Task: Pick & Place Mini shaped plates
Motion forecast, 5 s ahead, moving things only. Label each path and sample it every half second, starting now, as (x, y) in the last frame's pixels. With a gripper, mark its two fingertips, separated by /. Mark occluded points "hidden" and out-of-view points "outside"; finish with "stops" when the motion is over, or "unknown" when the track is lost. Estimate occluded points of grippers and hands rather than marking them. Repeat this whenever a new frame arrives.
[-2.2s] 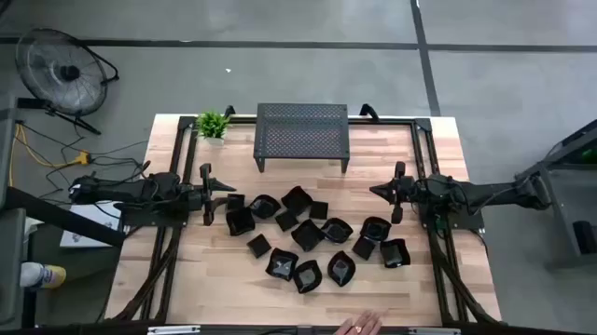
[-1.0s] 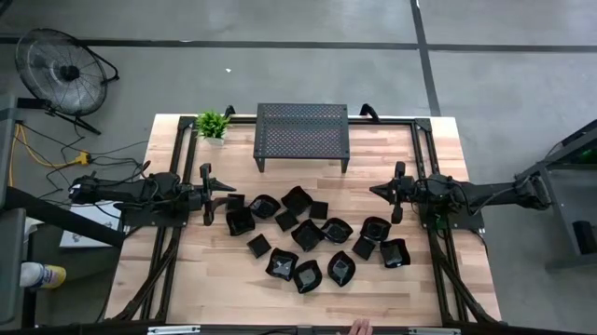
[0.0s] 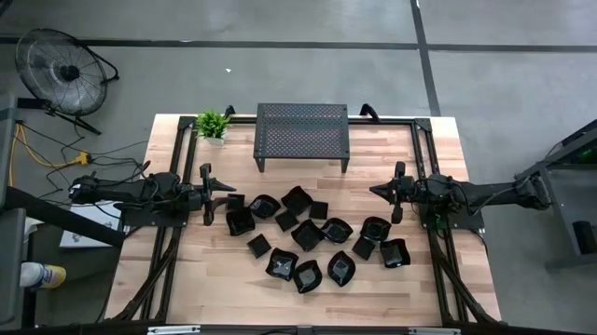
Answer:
robot's right gripper: (368, 189)/(369, 189) (369, 189)/(369, 189) (371, 178)/(371, 177) (390, 152)/(390, 152) (386, 194)/(386, 194) (390, 230)/(390, 230) (398, 249)/(398, 249) (404, 259)/(410, 254) (408, 261)/(418, 256) (407, 257)/(417, 253) (405, 257)/(415, 253)

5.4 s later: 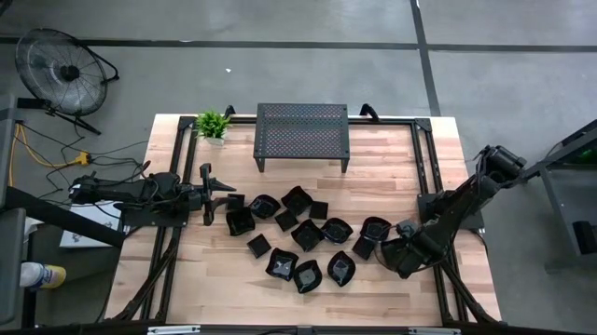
black square mini plate: (395, 253) (395, 254) (395, 254) (392, 251) (388, 245) (372, 220) (357, 177) (343, 143) (334, 132) stops
robot's right gripper: (403, 253)/(414, 250) (405, 253)/(411, 251) (407, 253)/(408, 253) (408, 258)/(408, 258) (406, 254)/(406, 254) (382, 218)/(382, 218) (370, 179)/(370, 179) (351, 143)/(351, 143) (342, 136)/(342, 136) (344, 134)/(344, 134) (347, 133)/(347, 133)

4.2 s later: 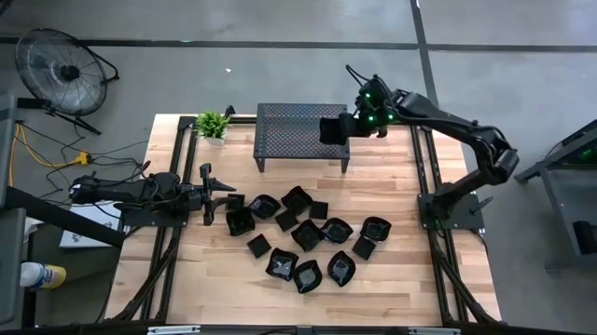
robot's right gripper: (343, 135)/(343, 135) (345, 133)/(345, 133) (347, 132)/(347, 132) (347, 133)/(348, 133) (346, 135)/(346, 135) (345, 138)/(345, 138) (343, 137)/(345, 137) (350, 132)/(355, 131) (389, 148)/(394, 145) (396, 177)/(401, 174) (375, 207)/(379, 204)

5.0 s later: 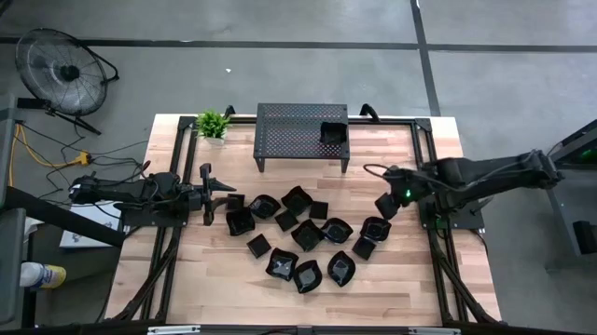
black square mini plate: (308, 235) (308, 235) (308, 235) (308, 235) (308, 235) (308, 235) (308, 235) (308, 235) (308, 236) (308, 232) (307, 209)
robot's right gripper: (375, 207)/(379, 204) (362, 219)/(365, 216) (354, 234)/(356, 230) (329, 245)/(328, 238) (315, 229)/(315, 223) (319, 230)/(322, 225) (316, 230)/(320, 225) (314, 230)/(318, 226) (317, 228)/(317, 228) (317, 230)/(317, 230) (318, 211)/(318, 211)

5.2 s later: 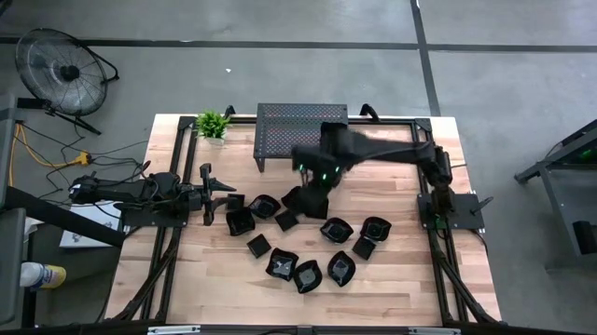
black square mini plate: (306, 200) (326, 142) (332, 129) stops
robot's right gripper: (322, 188)/(322, 188) (340, 137)/(340, 137) (345, 128)/(345, 128) stops

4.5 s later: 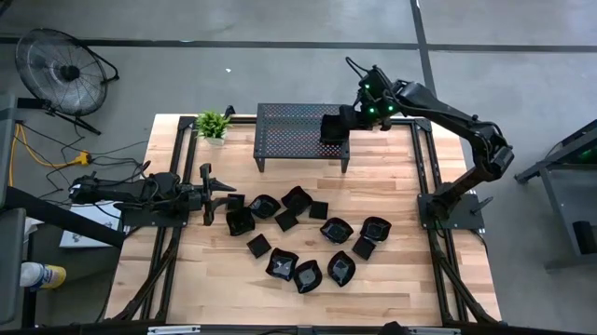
robot's right gripper: (346, 129)/(346, 129) (344, 129)/(344, 129) (343, 130)/(343, 130) (341, 131)/(344, 131) (338, 134)/(343, 134) (336, 152)/(342, 149) (323, 170)/(328, 165) (313, 193)/(318, 187) (315, 223)/(319, 219) (311, 253)/(312, 245) (298, 284)/(293, 276)

